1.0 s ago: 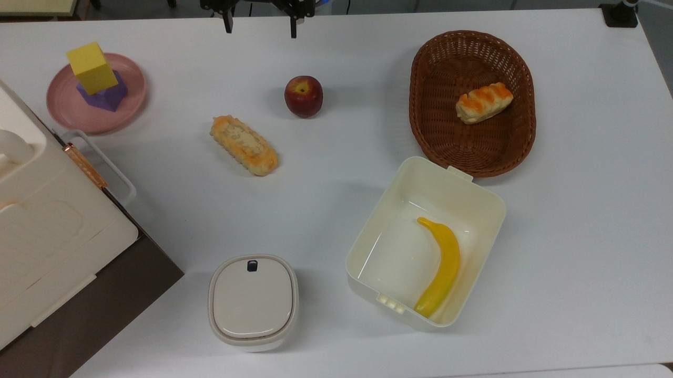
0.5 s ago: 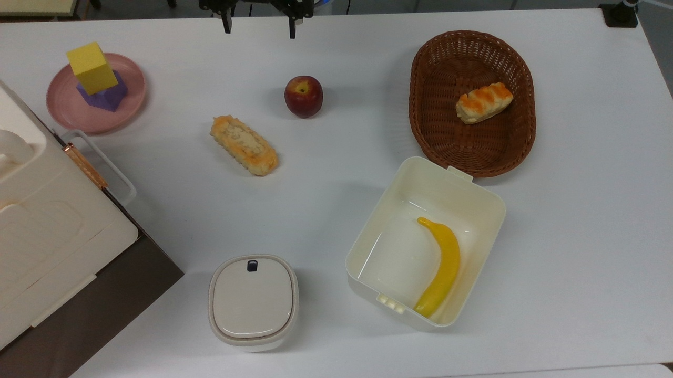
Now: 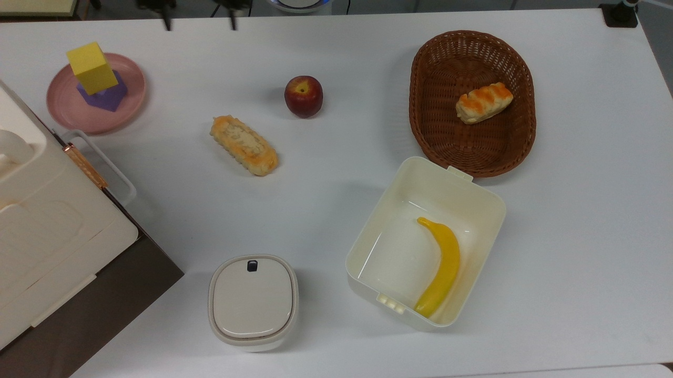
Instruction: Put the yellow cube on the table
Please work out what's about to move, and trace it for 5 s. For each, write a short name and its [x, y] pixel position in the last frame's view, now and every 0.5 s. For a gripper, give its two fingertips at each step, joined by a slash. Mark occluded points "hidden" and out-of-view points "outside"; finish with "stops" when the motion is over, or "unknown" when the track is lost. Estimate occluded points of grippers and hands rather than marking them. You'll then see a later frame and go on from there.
yellow cube: [93, 68] [93, 68] [93, 68] [93, 68] [93, 68] [92, 68] [92, 68] [117, 69] [204, 109] [289, 147] [325, 152]
black robot gripper: [168, 30]/[233, 29] [82, 23]/[144, 14] [60, 28]/[115, 14] [52, 47]/[104, 31] [60, 62]/[109, 46] [65, 69]/[111, 54] [70, 64]/[105, 54] [94, 65]/[131, 56] [183, 102]/[220, 96] [270, 139]/[308, 135] [289, 145]/[337, 142]

